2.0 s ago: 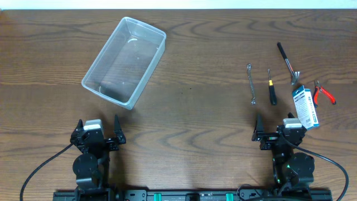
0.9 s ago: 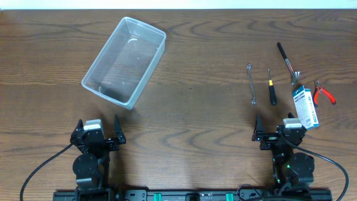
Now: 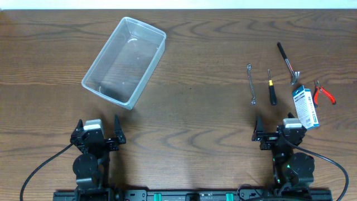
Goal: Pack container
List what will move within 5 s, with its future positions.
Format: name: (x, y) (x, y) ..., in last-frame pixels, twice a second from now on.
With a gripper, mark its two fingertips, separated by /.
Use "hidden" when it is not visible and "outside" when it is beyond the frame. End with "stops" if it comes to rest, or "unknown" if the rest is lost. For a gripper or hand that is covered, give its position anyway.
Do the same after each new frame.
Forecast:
robot's left gripper: (86, 119)/(115, 116) (86, 119)/(115, 116) (86, 119)/(115, 116) (86, 119)/(115, 116) (86, 119)/(115, 116) (79, 109)/(111, 105) (49, 68)/(91, 64) (77, 60)/(111, 60) (59, 47)/(96, 41) (65, 53)/(100, 49) (88, 61)/(107, 59)
robot's right gripper: (257, 115)/(288, 113) (257, 115)/(288, 113) (257, 115)/(288, 113) (257, 115)/(288, 113) (258, 113)/(289, 111) (254, 78)/(286, 73) outside outside outside (173, 34)/(195, 20) (151, 52)/(171, 33)

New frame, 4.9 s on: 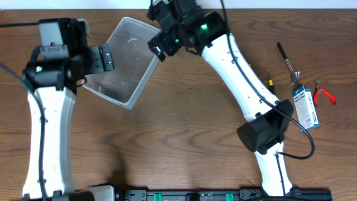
clear plastic container: (124, 63) (124, 63) (124, 63) (124, 63) (124, 63) (124, 63) (124, 63) (125, 63) (132, 65) (142, 68) (144, 69)
robot's left gripper: (79, 59)/(109, 55) (103, 73)/(107, 71) (97, 82)/(97, 82) (101, 82)/(101, 81) (119, 87)/(119, 87) (122, 87)/(122, 87) (122, 87)/(122, 87) (122, 88)/(122, 88) (122, 91)/(123, 91) stops
robot's right gripper: (151, 49)/(171, 31) (154, 47)/(175, 30) (159, 43)/(182, 27) (160, 46)/(182, 31) (160, 47)/(181, 33) (158, 46)/(178, 34) (153, 48)/(174, 38) (153, 47)/(174, 39) (161, 52)/(176, 47) (172, 59)/(194, 52) (179, 49)/(206, 43)

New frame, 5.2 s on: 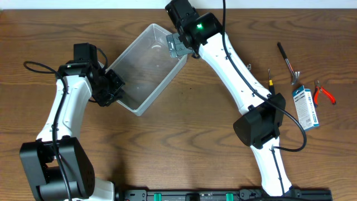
clear plastic container: (144, 69) (144, 69) (143, 71) (141, 75) (148, 78) (152, 80) (152, 80) (151, 80) (150, 80) (150, 75) (153, 70)
robot's left gripper: (123, 92)/(123, 92) (127, 98)/(128, 97) (127, 106)/(128, 106) (126, 107)/(126, 107) (125, 107)/(126, 107) (126, 98)/(127, 97) (129, 87)/(134, 84) (129, 86)/(134, 83) (129, 88)/(134, 84) (123, 76)/(129, 73) (109, 97)/(115, 93)
robot's right gripper: (175, 45)/(202, 38) (176, 41)/(203, 35) (178, 45)/(204, 38) (177, 56)/(202, 48) (191, 71)/(214, 63) (185, 69)/(208, 59) (178, 67)/(195, 57) (184, 61)/(188, 59) (186, 59)/(186, 59) (185, 52)/(186, 52) (195, 52)/(195, 52)

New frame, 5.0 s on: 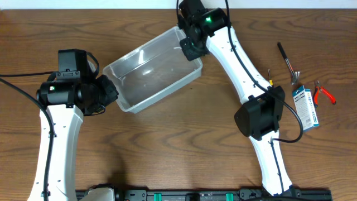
clear plastic container: (153, 70) (169, 68) (179, 68) (181, 69) (181, 73) (184, 75) (188, 75) (191, 75) stops
robot's left gripper: (109, 97)/(115, 93) (108, 97)/(114, 93) (108, 98)/(114, 94) (118, 99)/(124, 96) (120, 99)/(126, 95) (119, 99)/(125, 95) (119, 98)/(125, 95) (119, 99)/(125, 95) (119, 99)/(125, 95) (118, 99)/(125, 96) (114, 102)/(129, 94)
robot's right gripper: (195, 52)/(195, 52) (211, 56)/(211, 56) (223, 57)/(223, 57) (225, 59)/(225, 58) (224, 64)/(224, 64) (227, 74)/(227, 74) (234, 74)/(234, 74) (234, 76)/(234, 76) (230, 78)/(250, 76) (228, 54)/(255, 52) (296, 29)/(330, 31)

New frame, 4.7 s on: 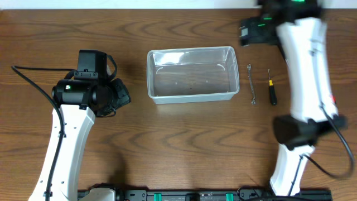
black and yellow screwdriver: (272, 88) (272, 88) (272, 88) (272, 88) (272, 88) (272, 88) (272, 88) (273, 87) (266, 71) (248, 44) (227, 62)
robot's left gripper: (117, 101)/(127, 96) (113, 102)/(130, 93) (111, 102)/(130, 93) (111, 102)/(130, 93) (109, 102)/(129, 92) stops
robot's right gripper: (251, 37)/(285, 37) (290, 43)/(319, 44) (271, 72)/(290, 72) (264, 86)/(281, 85) (262, 92)/(278, 91) (270, 93)/(285, 93) (267, 95)/(282, 96) (273, 94)/(275, 94) (272, 69)/(275, 68) (230, 51)/(233, 50) (206, 62)/(208, 61)

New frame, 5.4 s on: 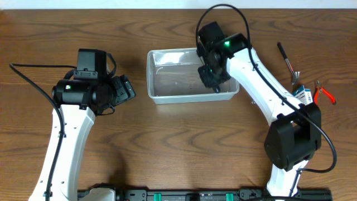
black and yellow screwdriver: (211, 76) (205, 83) (192, 88) stops
robot's right gripper: (210, 82)/(212, 81) (202, 87)/(218, 81) (207, 67)/(225, 63) (250, 54)/(269, 54) (247, 71)/(264, 71) (247, 83)/(262, 84) (246, 79)/(260, 79) (245, 79)/(260, 78) (245, 84)/(257, 84) (251, 84)/(251, 84) (253, 73)/(253, 73)

